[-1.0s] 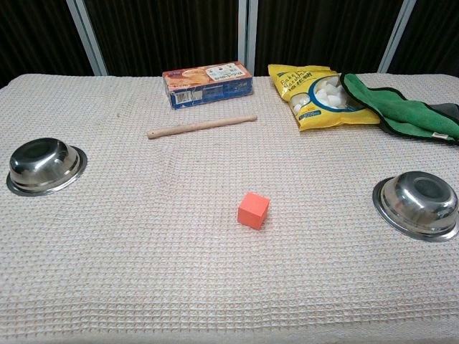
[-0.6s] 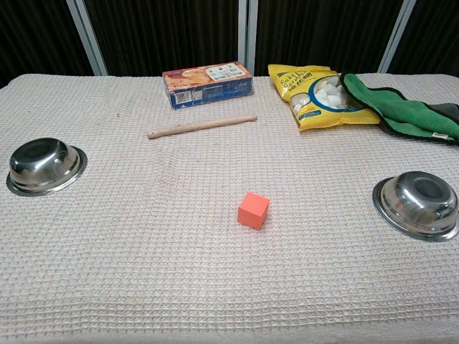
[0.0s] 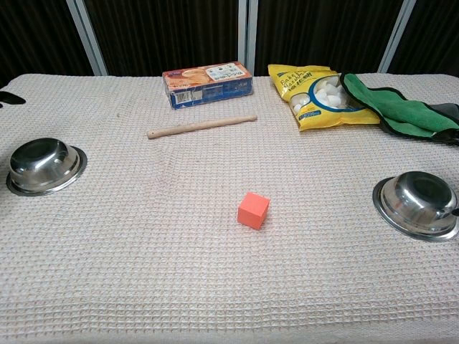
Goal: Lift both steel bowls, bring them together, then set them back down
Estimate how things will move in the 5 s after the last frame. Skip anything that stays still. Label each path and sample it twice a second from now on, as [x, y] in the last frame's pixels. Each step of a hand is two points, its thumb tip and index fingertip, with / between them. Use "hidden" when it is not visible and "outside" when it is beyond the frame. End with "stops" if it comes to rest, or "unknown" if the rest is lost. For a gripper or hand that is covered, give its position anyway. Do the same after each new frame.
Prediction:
steel bowl: [47, 167] [47, 167] [50, 168] [52, 171] [49, 175] [56, 70] hidden [95, 0] hidden hidden hidden
steel bowl: [417, 206] [416, 205] [414, 204] [414, 201] [414, 201] [394, 112] [270, 31] [156, 3] [165, 0] [142, 0] [176, 0]
left robot hand: [0, 168]/[25, 102] [14, 197]/[54, 136] [22, 196]/[60, 137] [37, 192]/[73, 143] [41, 196]/[72, 150] [52, 94]/[52, 29] outside outside outside outside outside
right robot hand: [452, 212]/[434, 137] [423, 226]/[397, 159] [417, 226]/[392, 163] [419, 224]/[394, 161] [418, 223]/[394, 169] [395, 132]/[390, 77] [290, 25]/[271, 13] [177, 1]/[159, 0] [185, 0]/[168, 0] [162, 0]/[144, 0] [195, 0]/[178, 0]

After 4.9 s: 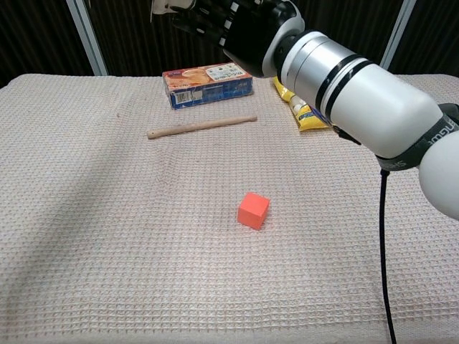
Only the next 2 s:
steel bowl: hidden hidden [4, 102] [24, 145] [43, 173]
steel bowl: [174, 0] [182, 0] [316, 80] [414, 181] [420, 202]
left robot hand: outside outside outside [11, 168]/[43, 115] [14, 175]/[48, 101]
right robot hand: [194, 0]/[176, 0] [201, 0]/[185, 0] [325, 102]/[321, 34] [425, 204]/[403, 139] [442, 208]/[424, 123]

